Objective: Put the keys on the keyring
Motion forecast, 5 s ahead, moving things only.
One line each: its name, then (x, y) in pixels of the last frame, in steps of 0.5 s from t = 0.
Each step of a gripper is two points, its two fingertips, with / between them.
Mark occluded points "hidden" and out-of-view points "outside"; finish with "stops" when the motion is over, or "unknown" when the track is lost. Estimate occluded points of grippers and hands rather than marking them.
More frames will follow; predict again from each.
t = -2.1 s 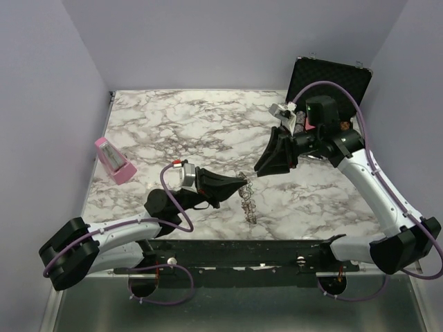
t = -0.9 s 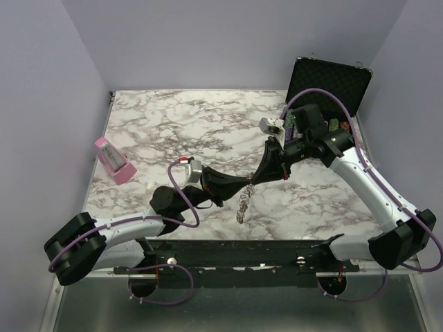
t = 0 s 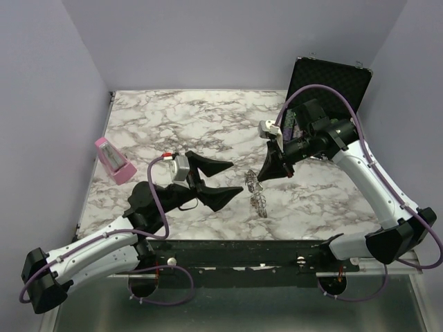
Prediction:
robot's left gripper: (233, 164)/(242, 186) (227, 163)/(239, 183) (223, 165)/(235, 181) (227, 163)/(238, 183) (232, 169)/(240, 194) (240, 170)/(246, 195) (251, 166)/(256, 186) (256, 170)/(258, 179) (258, 176)/(258, 176) (254, 179)/(254, 179) (250, 174)/(250, 174)
robot's right gripper: (258, 179)/(258, 179) (261, 180)/(261, 180) (261, 181)/(261, 181) (261, 182)/(261, 182) (259, 177)/(259, 177) (259, 177)/(259, 177) (260, 177)/(260, 177) (260, 177)/(260, 177) (260, 177)/(260, 177) (262, 183)/(260, 176) (271, 173)/(269, 164)

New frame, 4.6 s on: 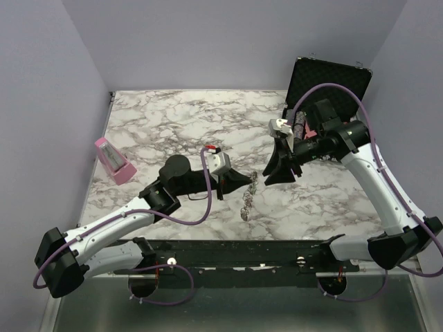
large metal keyring disc with keys: (248, 196) (252, 190) (255, 185) (257, 181) (255, 180) (252, 180) (250, 178) (246, 180) (247, 187) stops
robot's left gripper: (252, 180)/(252, 180) (250, 173)/(250, 173) (250, 168)/(250, 168) (255, 163)/(255, 163) (255, 160)/(255, 160) (254, 159)/(254, 159) (253, 156)/(253, 156) (251, 160)/(251, 160) (253, 165)/(253, 165) stops
robot's right gripper: (265, 182)/(263, 174) (271, 171)/(268, 163) (272, 162)/(269, 155) (268, 162)/(266, 158) (264, 163)/(262, 159) (260, 160)/(260, 160) (258, 164)/(258, 164) (261, 166)/(259, 159) (259, 169)/(257, 163) (256, 170)/(255, 166) (255, 167)/(255, 167)

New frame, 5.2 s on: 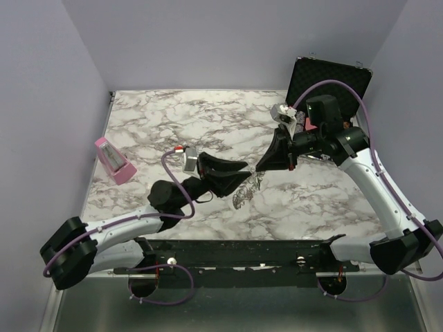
large metal keyring disc with keys: (247, 188) (255, 187) (257, 188) (259, 188) (258, 190) (254, 192) (252, 190) stops
robot's left gripper: (247, 162)/(250, 171) (238, 160)/(247, 181) (253, 167)/(257, 178) (260, 169)/(261, 173) (260, 169)/(261, 173) (259, 170)/(260, 173) (260, 173)/(260, 173) (251, 178)/(251, 178) (251, 172)/(251, 172) stops
robot's right gripper: (256, 167)/(256, 167) (260, 168)/(260, 168) (261, 172)/(261, 172) (261, 172)/(261, 172) (260, 172)/(260, 172) (260, 172)/(260, 172) (260, 172)/(260, 172) (261, 173)/(260, 167) (260, 179)/(259, 174) (260, 176)/(259, 172) (260, 175)/(259, 172)

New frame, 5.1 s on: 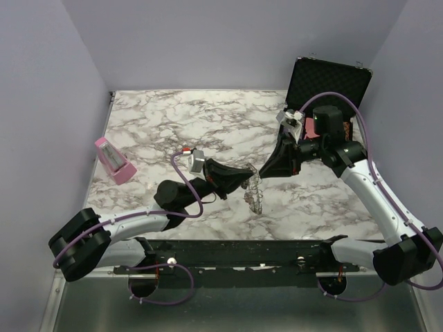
large metal keyring disc with keys: (253, 189) (253, 191) (253, 188) (252, 187) (249, 187) (246, 185) (250, 192) (249, 192) (250, 193) (242, 180) (223, 165)
robot's left gripper: (252, 171)/(252, 171) (253, 171)/(253, 171) (253, 169)/(253, 169) (252, 170)/(252, 170) (251, 169)/(251, 169) (253, 169)/(253, 169) (250, 173)/(250, 173) (249, 178)/(249, 178) (250, 172)/(250, 172) (237, 159)/(237, 159) (218, 147)/(218, 147)
robot's right gripper: (260, 175)/(259, 173) (258, 173)/(258, 173) (258, 171)/(258, 171) (257, 171)/(257, 171) (256, 174)/(256, 174) (255, 175)/(255, 175) (256, 173)/(256, 173) (256, 173)/(256, 173) (262, 168)/(261, 164) (275, 169)/(277, 158) (280, 169)/(283, 157)

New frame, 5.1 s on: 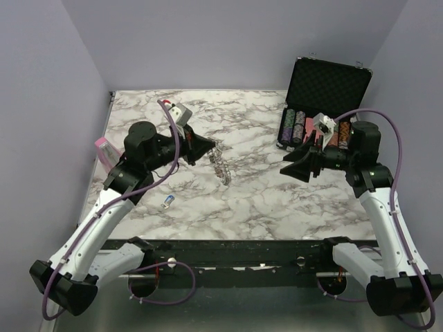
large metal keyring disc with keys: (219, 163) (209, 138) (199, 113) (194, 97) (210, 119) (226, 140) (231, 150) (229, 151) stops
robot's left gripper: (215, 142)/(215, 142) (199, 116)/(199, 116) (190, 84)/(190, 84) (178, 75)/(178, 75) (175, 80)/(175, 80) (218, 110)/(218, 110) (219, 148)/(230, 148) (164, 135)/(185, 142) (166, 161)/(186, 171) (167, 167)/(186, 175) (166, 169)/(184, 176)
robot's right gripper: (281, 169)/(284, 157) (281, 171)/(284, 159) (279, 170)/(282, 159) (279, 170)/(281, 159) (278, 170)/(280, 159) (279, 169)/(282, 158) (281, 168)/(285, 157) (287, 151)/(296, 139) (293, 137)/(307, 129) (299, 126)/(316, 123) (298, 124)/(315, 122)

